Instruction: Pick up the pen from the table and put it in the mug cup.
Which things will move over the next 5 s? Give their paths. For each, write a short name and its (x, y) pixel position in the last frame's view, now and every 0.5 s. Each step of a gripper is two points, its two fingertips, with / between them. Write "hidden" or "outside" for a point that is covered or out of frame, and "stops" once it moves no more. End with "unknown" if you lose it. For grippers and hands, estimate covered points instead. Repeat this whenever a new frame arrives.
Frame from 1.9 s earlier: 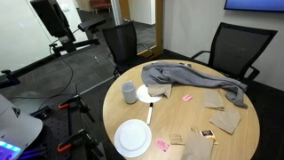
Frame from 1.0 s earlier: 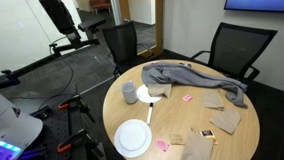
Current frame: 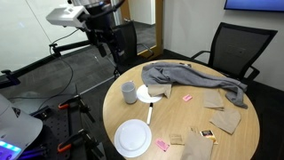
gripper: (122, 60)/(106, 56) (137, 70)/(120, 68) (144, 83)/(128, 80) (144, 92)/(128, 88) (145, 94)/(128, 91) (151, 98)/(134, 98) (153, 105)/(137, 104) (154, 110)/(138, 109) (154, 112)/(139, 111) (153, 114)/(142, 113) (151, 113)/(147, 113)

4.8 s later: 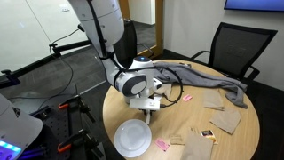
white marker pen with black cap: (149, 113) (149, 112) (152, 102) (153, 91) (152, 82) (151, 80) (150, 80) (148, 77) (145, 73) (143, 70) hidden
gripper: (151, 114)/(145, 113) (151, 112)/(148, 112) (155, 103)/(152, 102) (156, 92)/(153, 92) (155, 81)/(151, 81) (154, 81)/(151, 80) (153, 80)/(149, 80) (150, 75)/(147, 75) (151, 72)/(148, 73) (149, 70)/(146, 70) (147, 68)/(144, 68)

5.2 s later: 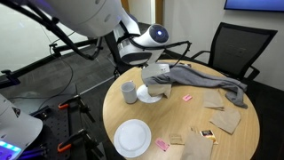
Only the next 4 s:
white marker pen with black cap: hidden (137, 61) (129, 62) (121, 64) (122, 70) (124, 78) (128, 94) (127, 92) (128, 94)
gripper: (145, 67)/(142, 68) (140, 65)/(138, 66) (130, 64)/(127, 65) (122, 65)/(120, 66) (123, 73)/(120, 74) (125, 77)/(121, 79) (128, 75)/(119, 80) (131, 64)/(121, 70) (134, 54)/(123, 60)

